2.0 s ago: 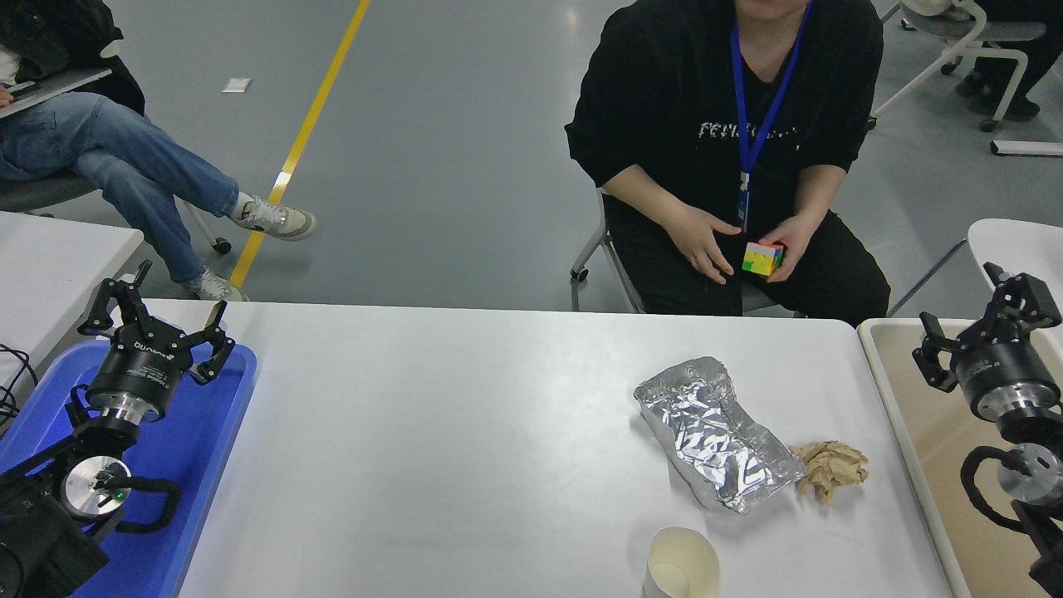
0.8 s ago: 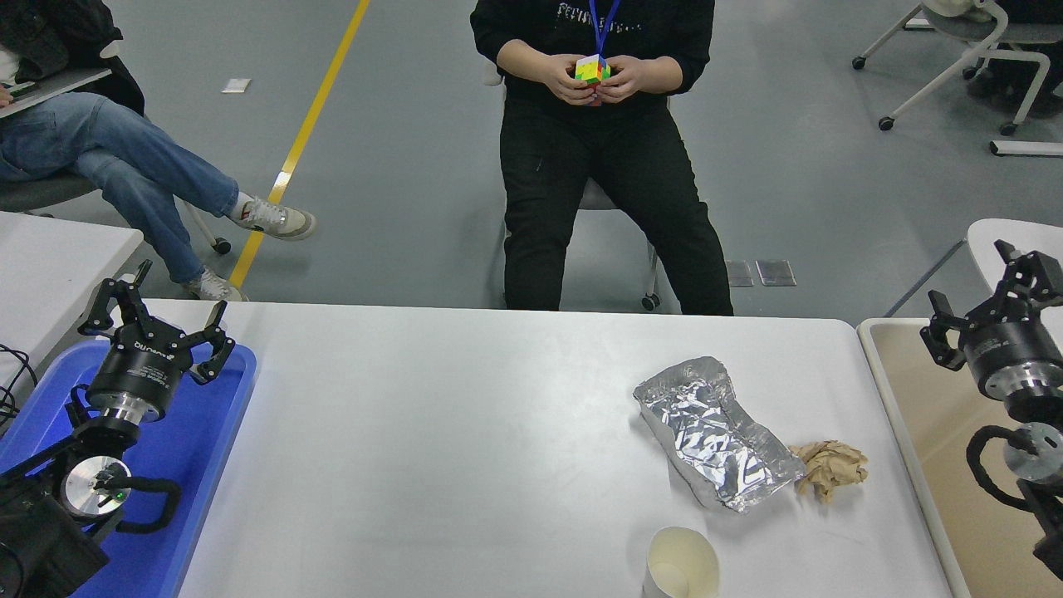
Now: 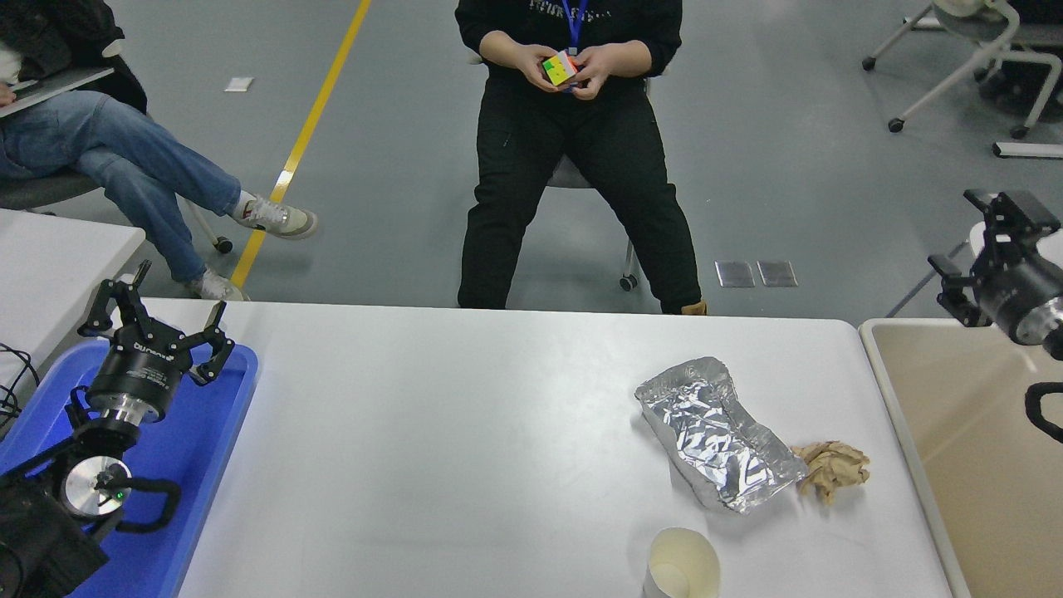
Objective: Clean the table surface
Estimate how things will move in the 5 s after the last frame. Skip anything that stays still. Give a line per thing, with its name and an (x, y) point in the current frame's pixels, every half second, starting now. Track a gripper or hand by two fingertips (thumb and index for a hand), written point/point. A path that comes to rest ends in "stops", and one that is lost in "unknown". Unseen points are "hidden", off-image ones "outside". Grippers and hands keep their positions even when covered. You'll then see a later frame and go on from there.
white paper cup: (681, 570) (681, 570) (681, 570) (681, 570) (681, 570) (681, 570) (684, 569) (704, 567) (706, 568) (663, 504) (647, 351)
multicolored puzzle cube: (560, 68) (568, 73) (565, 70) (578, 65) (613, 84) (647, 110) stops
left hand: (553, 53)/(560, 88) (560, 58)/(561, 85) (563, 50)/(560, 85) (574, 55)/(582, 88) (600, 66)/(599, 82) (637, 97)/(639, 120) (640, 99)/(637, 118) (636, 82)/(639, 108) (638, 88)/(636, 116) stops
right hand: (575, 60)/(571, 83) (578, 61)/(573, 93) (573, 53)/(573, 75) (586, 60)/(581, 76) (621, 69)/(616, 103) (653, 94)/(648, 132) (656, 92)/(651, 127) (654, 83)/(653, 112) (659, 88)/(650, 126) stops
robot's right gripper: (976, 189)/(938, 249) (928, 123)/(932, 182) (796, 188)/(836, 207) (696, 378)/(734, 342) (693, 517)/(718, 464) (691, 572)/(715, 519) (693, 575)/(714, 534) (708, 557)/(710, 553) (709, 564)/(709, 564) (664, 492)/(664, 492) (625, 361)/(625, 361)

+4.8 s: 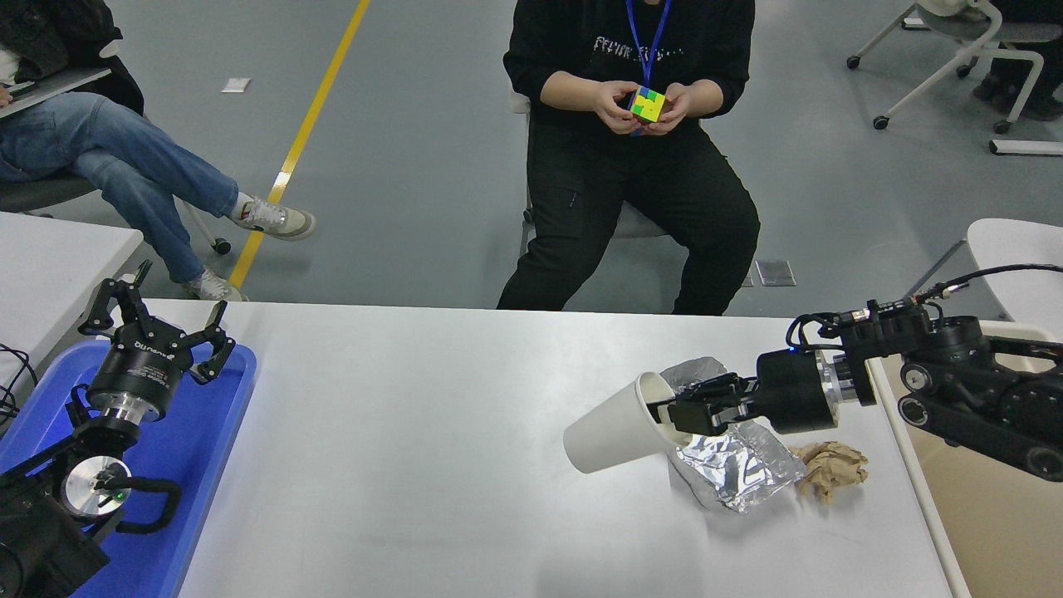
white paper cup: (625, 425) (684, 227) (865, 153) (1002, 195) hidden hidden (1038, 455) (1000, 474) (1001, 467) hidden hidden
left hand: (636, 86)/(633, 116) (635, 88)/(636, 115) (626, 93)/(631, 128) (636, 88)/(638, 112) (633, 90)/(638, 126) (631, 88)/(639, 112) (628, 97)/(621, 122) (629, 109)/(629, 124) (637, 94)/(644, 112) (640, 89)/(643, 103) (648, 102)/(645, 119)
robot's right gripper: (631, 415)/(631, 415) (682, 245)/(682, 245) (872, 159)/(872, 159) (1035, 219)/(1035, 219) outside outside outside (1011, 489)/(1011, 489) (1005, 466)/(1034, 495) (1014, 432)/outside (1056, 338)/outside

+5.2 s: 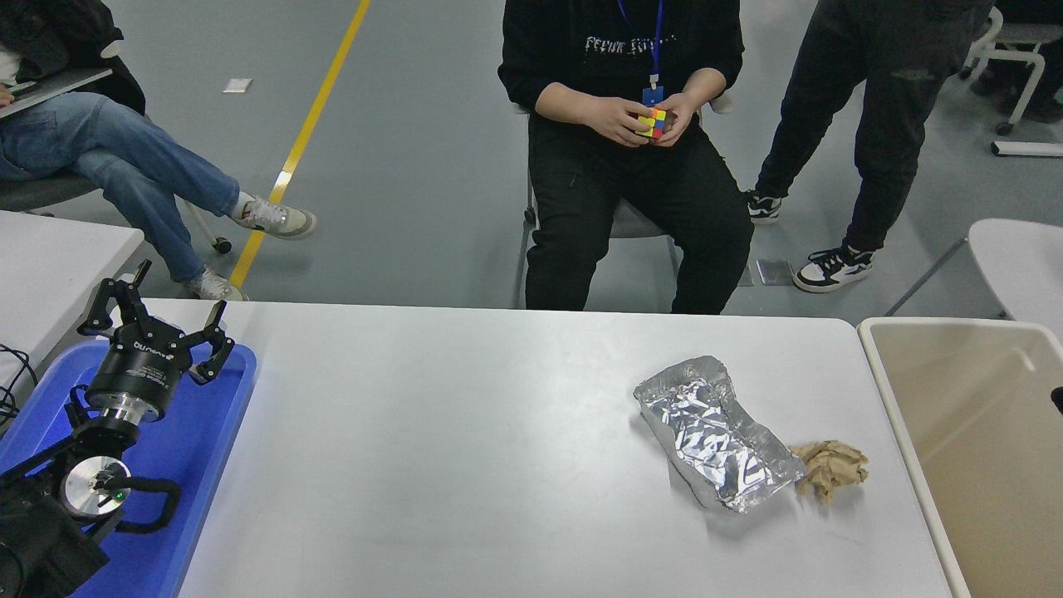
multicolored puzzle cube: (653, 123) (651, 80) (641, 64) (627, 39) (607, 14) (575, 4) (564, 2) (570, 2) hidden (601, 10) (608, 21)
left hand: (651, 110)/(646, 128) (638, 70)/(648, 88) (626, 54)/(627, 75) (610, 29)/(612, 46) (589, 4)/(591, 19) (560, 1)/(567, 13) (550, 0)/(559, 10) (555, 0)/(564, 8) (565, 0)/(576, 5) (583, 2)/(594, 18) (596, 7)/(598, 22)
right hand: (659, 105)/(661, 140) (664, 68)/(659, 97) (655, 55)/(648, 85) (642, 34)/(624, 59) (624, 11)/(602, 34) (592, 2)/(580, 14) (585, 0)/(575, 8) (586, 0)/(572, 14) (596, 0)/(585, 8) (614, 3)/(604, 31) (618, 10)/(611, 35)
robot's right gripper: outside outside outside/(1044, 52) outside/(978, 36) outside/(946, 52) (989, 26)/(916, 98) (953, 117)/(890, 176) (924, 189)/(866, 240) (926, 193)/(869, 244) (973, 161)/(924, 221) (896, 107)/(898, 167)

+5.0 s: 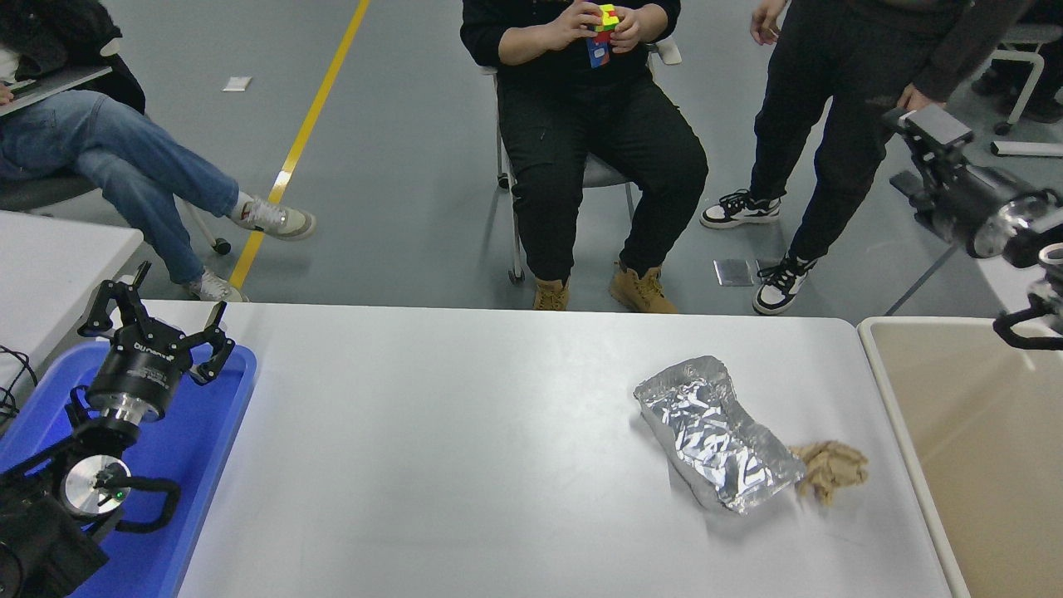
silver foil bag: (714, 434) (714, 434) (714, 434) (713, 434) (710, 434) (711, 435) (716, 430) (718, 421) (719, 379) (770, 278) (813, 165)
multicolored puzzle cube: (608, 22) (608, 15) (603, 57) (604, 67) (605, 41) (603, 30) (607, 30) (605, 20) (603, 25) (619, 129) (607, 180)
left hand: (596, 7)/(598, 22) (598, 11)/(604, 24) (599, 40)/(601, 54) (597, 58)/(604, 72) (593, 33)/(597, 51) (589, 22)/(597, 45) (598, 17)/(596, 32) (600, 7)/(598, 20) (591, 12)/(605, 42) (590, 107)/(590, 139) (595, 152)/(593, 179)
right hand: (618, 10)/(611, 35) (617, 9)/(610, 28) (604, 35)/(611, 66) (607, 49)/(609, 77) (607, 26)/(609, 58) (617, 19)/(612, 47) (617, 16)/(611, 48) (616, 8)/(608, 35) (616, 8)/(611, 22) (611, 117)/(631, 138) (598, 165)/(618, 187)
robot's right gripper: (893, 107)/(897, 167) (772, 197)/(824, 199) (711, 323)/(755, 298) (701, 411)/(742, 383) (694, 442)/(730, 414) (716, 431)/(722, 427) (738, 429)/(738, 429) (738, 418)/(738, 418) (737, 378)/(737, 378) (782, 282)/(782, 282) (839, 172)/(839, 172)

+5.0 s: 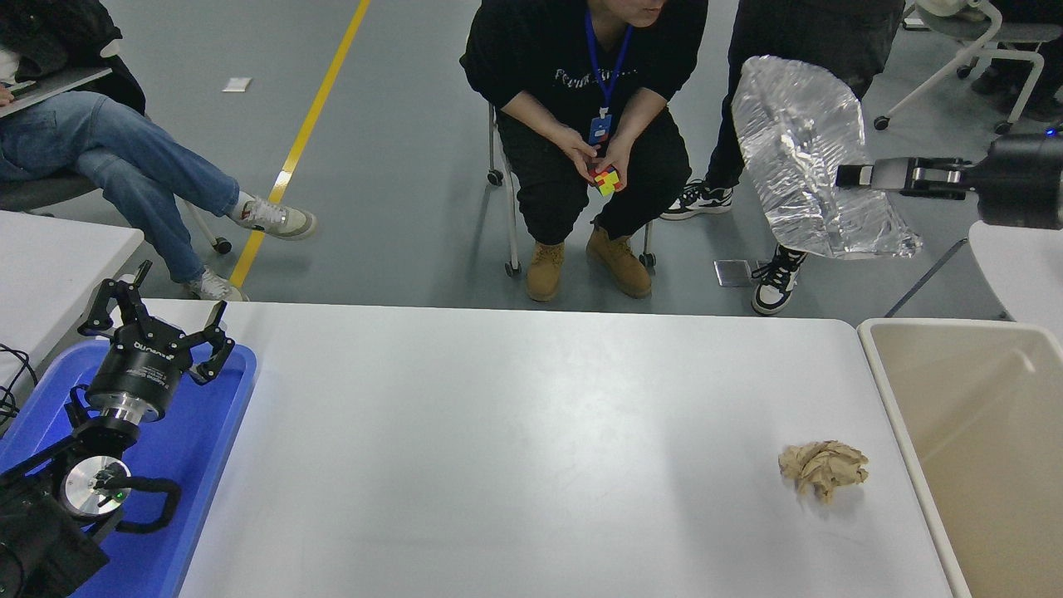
silver foil bag: (814, 163) (926, 94) (1046, 110) hidden hidden (1033, 419) (1021, 428) (1007, 440) (989, 456) (963, 482) hidden
multicolored puzzle cube: (606, 181) (621, 173) (802, 112) (800, 103) (835, 81) (918, 138) (821, 140) (760, 78) (819, 13) (844, 2) hidden
left hand: (595, 153)/(593, 179) (606, 150)/(603, 168) (576, 119)/(566, 137) (660, 202)/(649, 224) (769, 205)/(752, 223) (910, 163)/(890, 195) (835, 134)/(811, 157) (759, 83)/(739, 101) (808, 19)/(801, 44) (839, 8)/(840, 20) outside
right hand: (598, 166)/(618, 188) (613, 161)/(633, 181) (784, 109)/(818, 116) (782, 96)/(817, 107) (828, 65)/(853, 76) (928, 96)/(950, 131) outside outside (826, 8)/(814, 27) (854, 2)/(844, 15) outside
robot's right gripper: (843, 168)/(843, 168) (1012, 97)/(1012, 97) outside outside outside outside outside (1043, 471)/(1043, 471) (1029, 460)/(1054, 483) (1026, 431)/outside outside

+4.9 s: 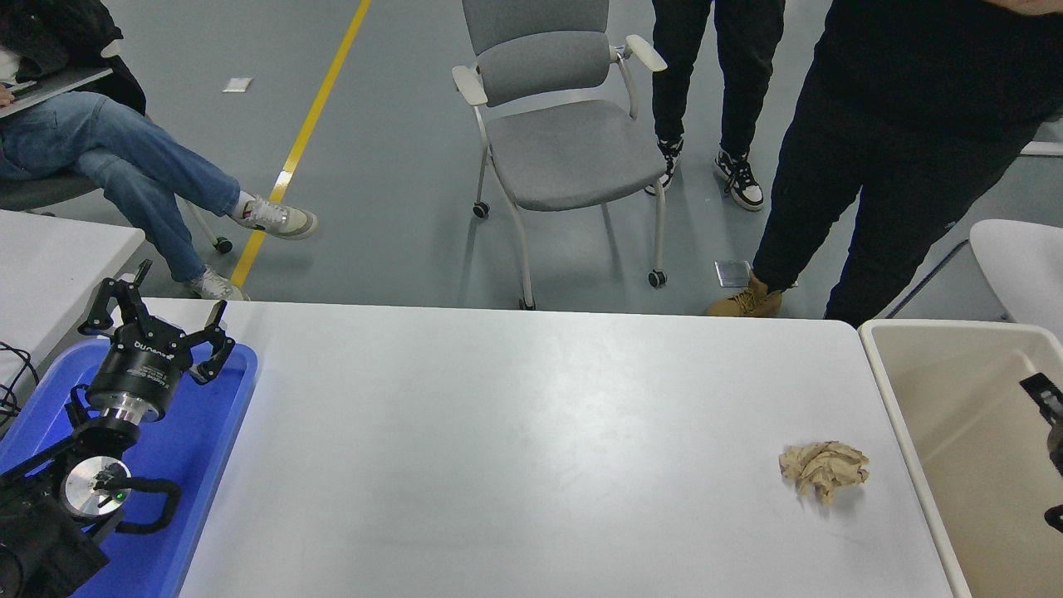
left hand: outside outside outside (586, 23)/(561, 35) (524, 44)/(502, 56) (469, 60)/(448, 73) (453, 52)/(432, 66) (441, 45)/(420, 60) (441, 45)/(418, 59) (450, 52)/(427, 67) (458, 55)/(437, 68)
right hand: outside outside outside outside outside outside (573, 23)/(583, 37) (570, 18)/(577, 34) (571, 13)/(576, 32) (582, 15)/(587, 37) (595, 18)/(598, 40)
robot's right gripper: (1051, 369)/outside outside outside outside outside/(1018, 79) (1017, 81)/(946, 144) (939, 168)/(876, 219) (912, 207)/(851, 254) (959, 180)/(900, 233) (986, 161)/(957, 224) (903, 169)/(945, 199)

